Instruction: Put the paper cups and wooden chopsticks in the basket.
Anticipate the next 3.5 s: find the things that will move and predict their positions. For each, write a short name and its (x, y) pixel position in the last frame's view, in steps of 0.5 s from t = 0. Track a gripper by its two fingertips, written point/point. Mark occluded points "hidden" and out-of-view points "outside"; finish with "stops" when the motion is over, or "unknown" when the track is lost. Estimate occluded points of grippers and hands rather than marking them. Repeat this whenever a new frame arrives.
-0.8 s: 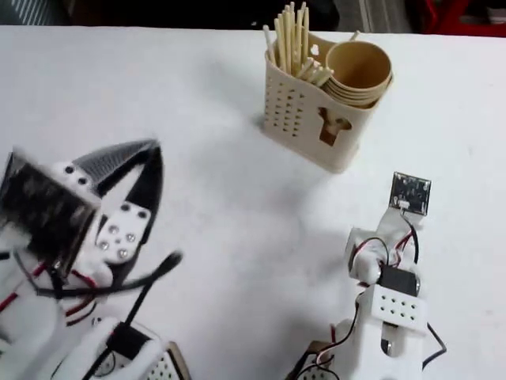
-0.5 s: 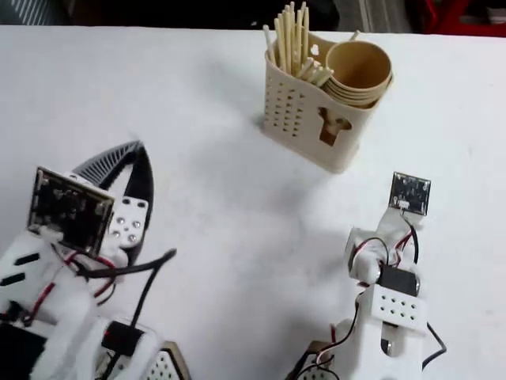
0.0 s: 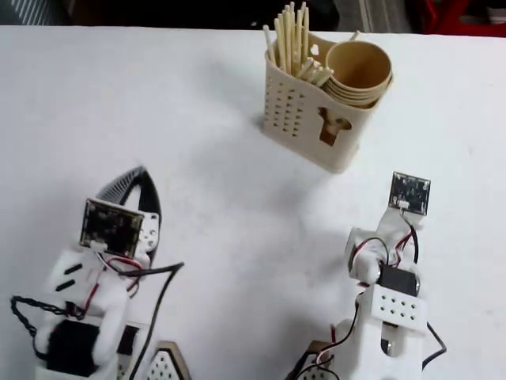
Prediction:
left gripper: (145, 169)/(142, 165) (151, 185)/(148, 183) (156, 210)/(153, 208) (161, 233)/(157, 231) (162, 249)/(158, 247) (162, 255)/(158, 253) stops
right gripper: (372, 254)/(368, 253) (372, 254)/(368, 253) (361, 239)/(356, 238) (346, 231)/(342, 230) (323, 254)/(318, 255) (313, 264)/(308, 264) stops

